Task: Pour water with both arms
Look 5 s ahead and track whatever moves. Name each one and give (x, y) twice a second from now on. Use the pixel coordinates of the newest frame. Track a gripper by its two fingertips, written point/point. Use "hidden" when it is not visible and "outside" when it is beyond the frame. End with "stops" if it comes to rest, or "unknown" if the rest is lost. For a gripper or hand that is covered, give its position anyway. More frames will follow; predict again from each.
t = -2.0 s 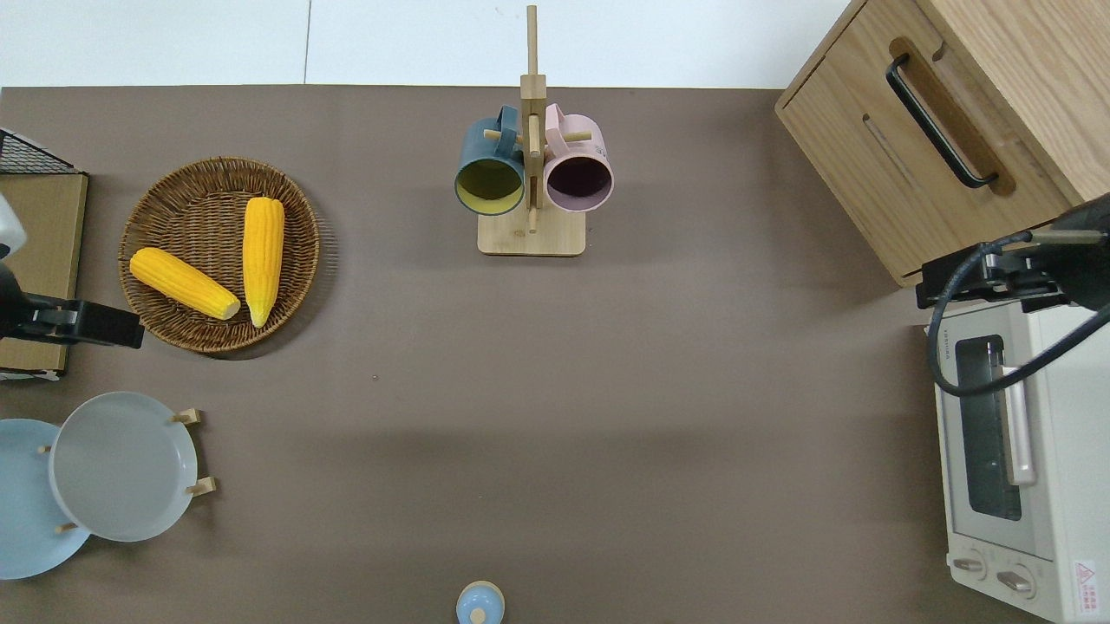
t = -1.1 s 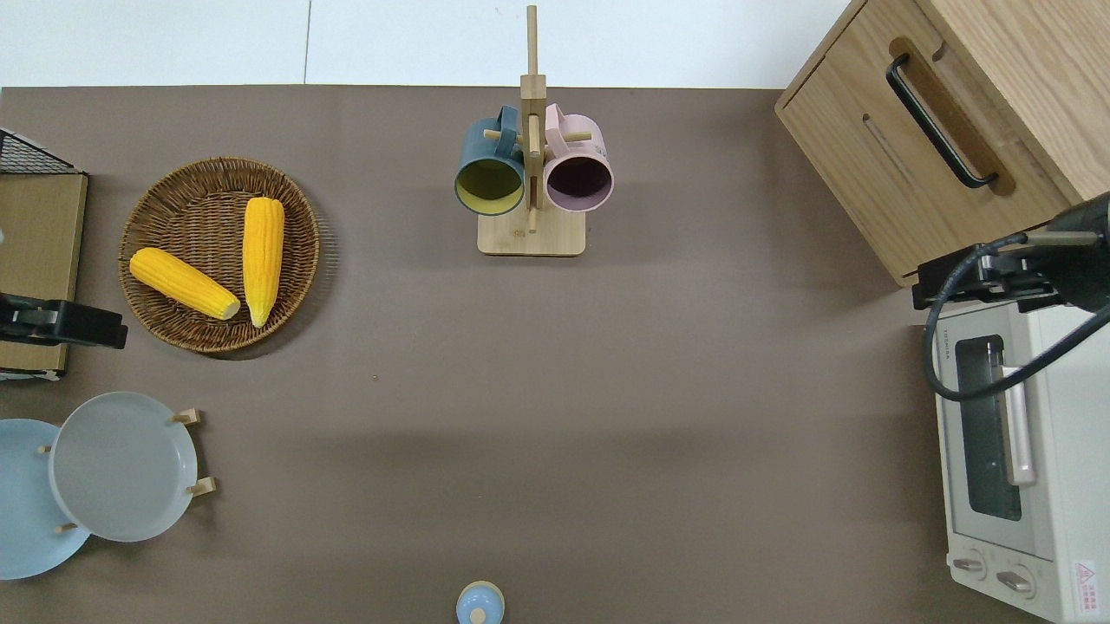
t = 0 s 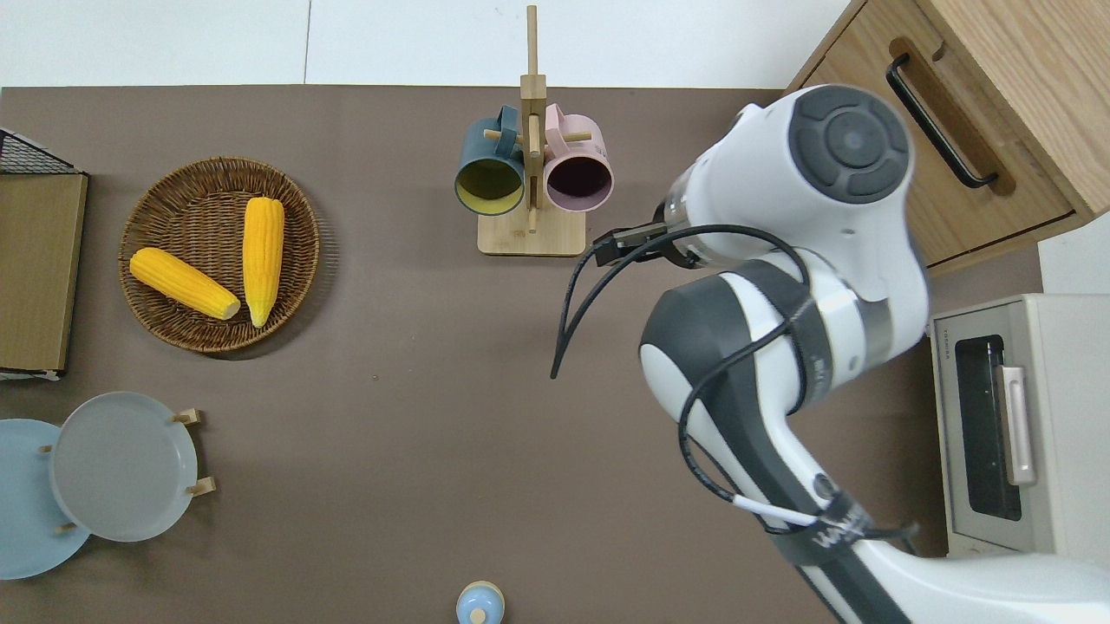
pink mug: (578, 165) (578, 165) (578, 165) (578, 164) (580, 160) (581, 153) (584, 154) (602, 165) (654, 191) (706, 217) (694, 299)
right gripper: (652, 218)/(676, 248) (597, 196)/(626, 212) (585, 182)/(617, 195) (588, 179)/(617, 191) (596, 178)/(613, 184) (600, 172)/(614, 179) (602, 173)/(616, 180) (619, 184)/(633, 191) (673, 209)/(687, 216) (726, 234)/(740, 241) (713, 307)/(727, 313)

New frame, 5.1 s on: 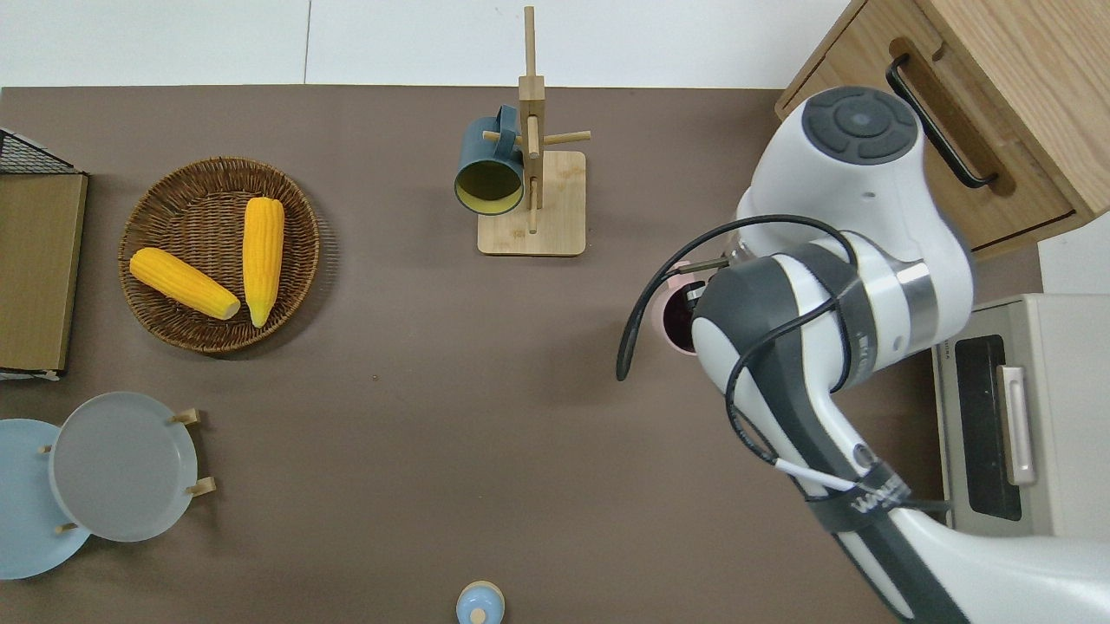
pink mug: (690, 312) (536, 384) (453, 400) (416, 402) (407, 396) stops
white and silver bottle: hidden (7, 248) (82, 319) (132, 368) (161, 397) (199, 408) (319, 444) (364, 461) (380, 467) stops
left gripper: outside (0, 270)/(21, 215) (93, 359)/(119, 310) (152, 416)/(178, 368) (183, 447)/(206, 397) (228, 457)/(236, 408) (361, 477)/(316, 444) (402, 486)/(349, 459) (414, 484)/(360, 462) (414, 476)/(358, 458) (414, 472)/(356, 457)
right gripper: (709, 319)/(723, 324) (555, 386)/(569, 391) (471, 402)/(484, 407) (433, 404)/(450, 411) (423, 399)/(446, 408) (492, 355)/(517, 377) (715, 293)/(724, 330) (885, 275)/(889, 315) (964, 270)/(965, 309) (970, 269)/(971, 308) (973, 269)/(973, 307)

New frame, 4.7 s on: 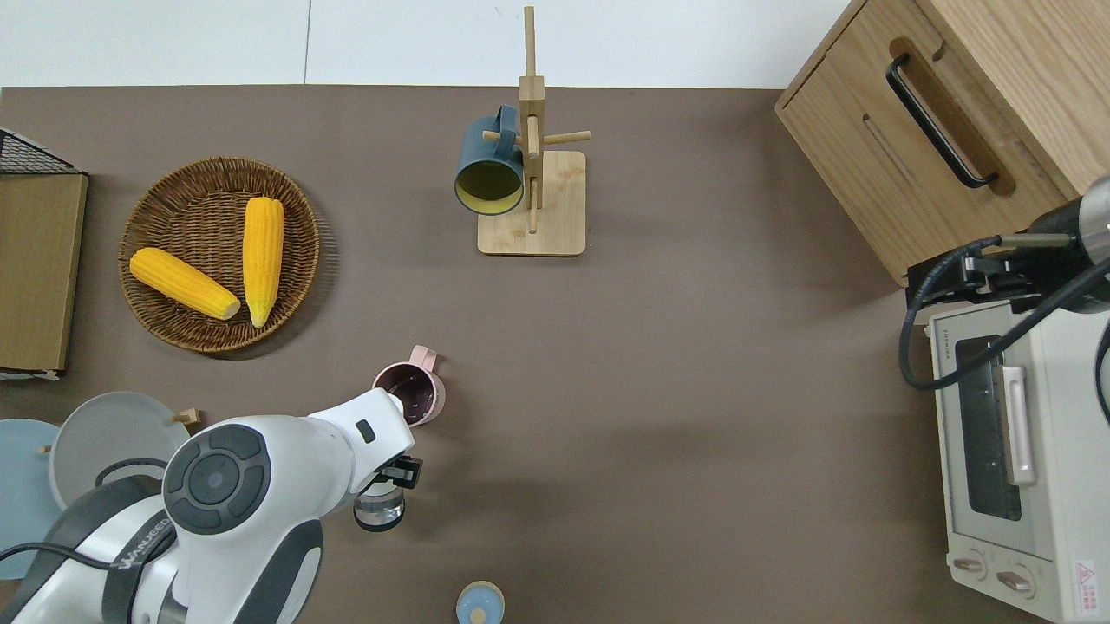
white and silver bottle: (382, 463) (380, 465) (379, 467) (377, 469) (376, 470) (376, 471) (371, 459) (348, 449) (218, 373) (81, 299) (2, 258)
left gripper: (414, 471)/(357, 456) (413, 473)/(355, 457) (412, 474)/(353, 459) (410, 476)/(351, 460) (409, 477)/(350, 462) (408, 478)/(349, 463) (406, 471)/(349, 454) (384, 463)/(330, 445) (235, 410)/(244, 373) outside outside

